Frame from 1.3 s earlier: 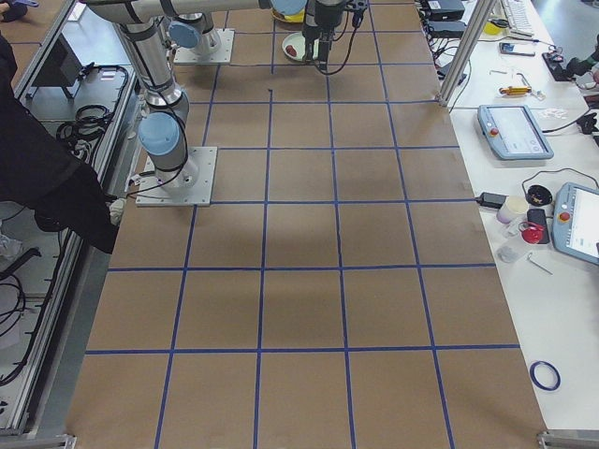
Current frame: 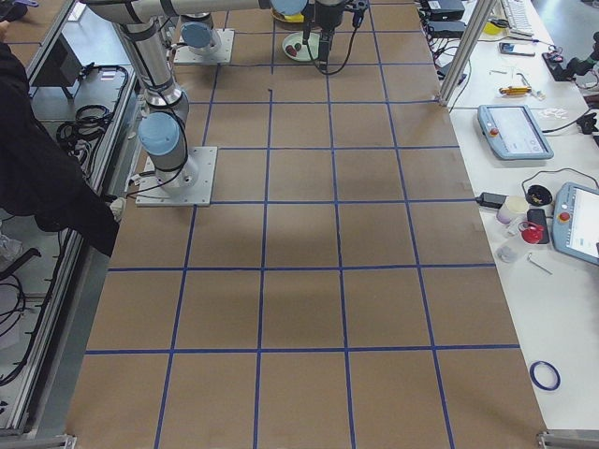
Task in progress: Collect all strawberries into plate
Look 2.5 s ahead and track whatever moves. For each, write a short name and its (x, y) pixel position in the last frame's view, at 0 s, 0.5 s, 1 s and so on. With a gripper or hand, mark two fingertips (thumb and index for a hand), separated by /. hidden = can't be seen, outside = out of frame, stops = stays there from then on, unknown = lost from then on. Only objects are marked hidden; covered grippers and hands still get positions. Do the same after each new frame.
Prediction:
human hand: (7, 30)/(8, 23) (23, 66)/(25, 66) (40, 103)/(41, 108) (34, 133)/(36, 141) (16, 148)/(18, 155) outside
robot's left gripper: (301, 31)/(301, 43) (314, 7)/(313, 19) outside outside stops

